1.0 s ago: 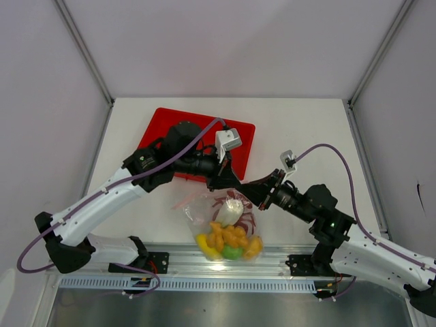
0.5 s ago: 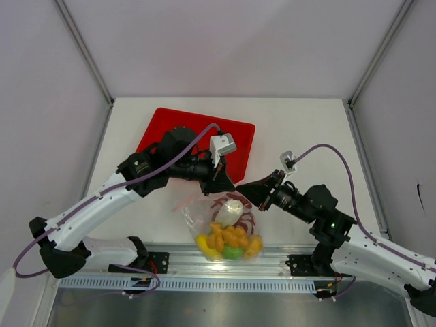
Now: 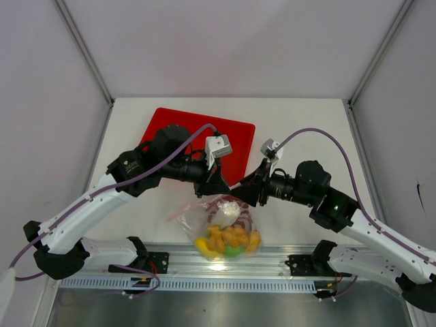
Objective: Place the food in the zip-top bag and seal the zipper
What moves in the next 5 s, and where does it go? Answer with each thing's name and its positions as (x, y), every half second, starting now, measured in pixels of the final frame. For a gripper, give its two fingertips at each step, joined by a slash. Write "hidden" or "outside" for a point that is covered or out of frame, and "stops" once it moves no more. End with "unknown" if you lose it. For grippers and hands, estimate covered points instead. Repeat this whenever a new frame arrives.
clear zip-top bag of toy food: (220, 223) (221, 224) (220, 225) (220, 224) (219, 223) (221, 219) (222, 215) (223, 213) (223, 212) (224, 209) (226, 204)
robot's left gripper: (230, 190)/(230, 190) (232, 193)/(232, 193) (231, 194)/(231, 194) (231, 192)/(231, 192) (228, 188)/(228, 188) (222, 188)/(222, 188) (210, 193)/(210, 193) (200, 196)/(200, 197) (189, 203)/(189, 204) (180, 208)/(181, 209) (173, 206)/(180, 217)
robot's right gripper: (229, 192)/(233, 186) (233, 199)/(234, 193) (231, 196)/(232, 195) (232, 192)/(232, 192) (234, 184)/(234, 184) (237, 180)/(237, 180) (242, 176)/(242, 176) (246, 173)/(246, 173) (247, 172)/(247, 172) (248, 171)/(248, 171) (250, 169)/(250, 169)

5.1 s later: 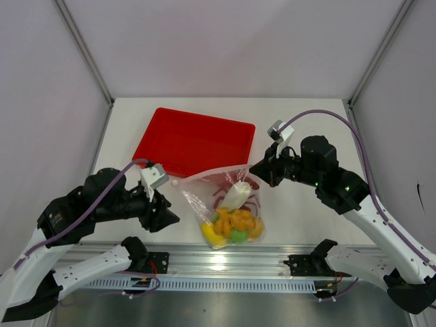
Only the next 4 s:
clear zip-top bag of toy food: (226, 203) (231, 202) (246, 194) (263, 185) (273, 183) (278, 184) stops
robot's left gripper: (172, 205)/(180, 218) (172, 187)/(188, 209) (174, 184)/(189, 206) (177, 187)/(192, 209) (182, 189)/(195, 212) (184, 191)/(197, 214) (187, 192)/(199, 215) (188, 194)/(199, 216) (189, 193)/(202, 213)
robot's right gripper: (250, 169)/(250, 169) (259, 170)/(259, 170) (278, 160)/(278, 160) (301, 155)/(301, 155) (312, 156)/(312, 156) (320, 165)/(320, 165) (317, 168)/(317, 168) (313, 166)/(325, 173) (317, 152)/(338, 165)

